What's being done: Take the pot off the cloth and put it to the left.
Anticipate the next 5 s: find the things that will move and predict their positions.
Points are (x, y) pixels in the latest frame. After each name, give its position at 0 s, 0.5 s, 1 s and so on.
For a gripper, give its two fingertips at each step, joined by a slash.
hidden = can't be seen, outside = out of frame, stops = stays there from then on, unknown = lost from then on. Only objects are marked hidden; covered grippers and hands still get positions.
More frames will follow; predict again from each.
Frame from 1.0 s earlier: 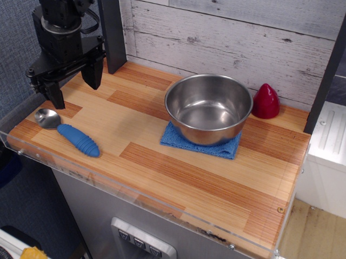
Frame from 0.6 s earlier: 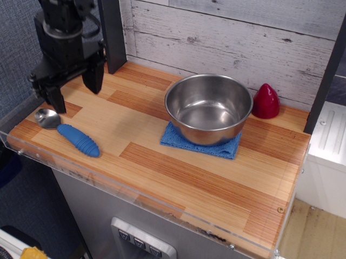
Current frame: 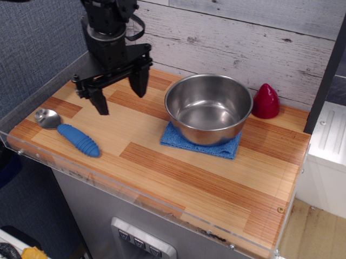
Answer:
steel pot: (209, 110) (209, 110) (208, 110) (205, 108) (199, 106) (181, 89) (126, 68) (101, 73) (101, 85) (96, 85) (95, 85)
blue folded cloth: (203, 126) (203, 126) (203, 126) (200, 125) (199, 122) stops
black robot gripper: (105, 114)/(141, 97) (132, 115)/(169, 98) (144, 127)/(177, 114) (160, 129)/(176, 121) (158, 125)/(169, 119) (139, 109)/(150, 102) (86, 94)/(97, 87) (67, 99)/(77, 92) (71, 108)/(79, 101) (65, 115)/(81, 104) (58, 122)/(88, 104)

